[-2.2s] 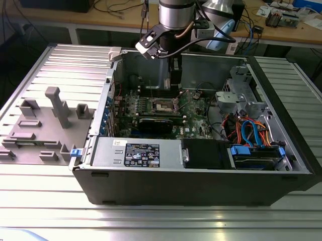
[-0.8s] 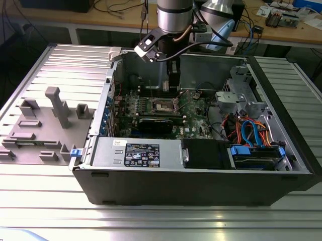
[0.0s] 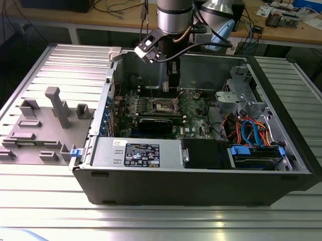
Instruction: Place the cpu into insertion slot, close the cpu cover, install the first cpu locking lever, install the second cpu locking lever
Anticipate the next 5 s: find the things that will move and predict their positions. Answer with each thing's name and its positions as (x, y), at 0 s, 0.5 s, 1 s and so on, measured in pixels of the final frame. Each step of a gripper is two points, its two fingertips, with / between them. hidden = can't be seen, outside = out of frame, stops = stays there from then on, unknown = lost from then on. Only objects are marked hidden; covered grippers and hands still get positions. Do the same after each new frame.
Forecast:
silver CPU chip: (172, 87) (172, 87) (172, 87) (171, 88) (170, 91) (169, 93) (168, 96) (168, 96) (168, 97) (168, 98) (167, 100)
gripper: (172, 92)/(171, 83) (172, 93)/(171, 83) (172, 93)/(171, 83) (172, 93)/(171, 83) (170, 96)/(170, 87) (169, 98)/(169, 89) (169, 101)/(168, 92) (168, 102)/(168, 92) (168, 102)/(168, 92) (168, 103)/(168, 94) (167, 105)/(167, 96)

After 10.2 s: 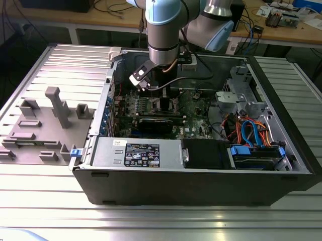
gripper: (165, 112)/(164, 101) (165, 112)/(164, 101) (165, 110)/(164, 99) (164, 108)/(164, 98) (164, 106)/(164, 100) (164, 103)/(164, 103) (164, 103)/(164, 103) (164, 103)/(164, 103) (164, 103)/(164, 103) (164, 102)/(164, 102) (165, 100)/(165, 100)

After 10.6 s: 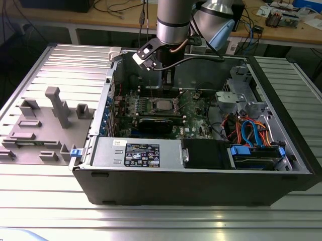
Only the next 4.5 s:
gripper: (166, 94)/(166, 93) (166, 93)/(166, 93) (166, 92)/(166, 92) (166, 89)/(166, 89) (166, 88)/(166, 88) stops

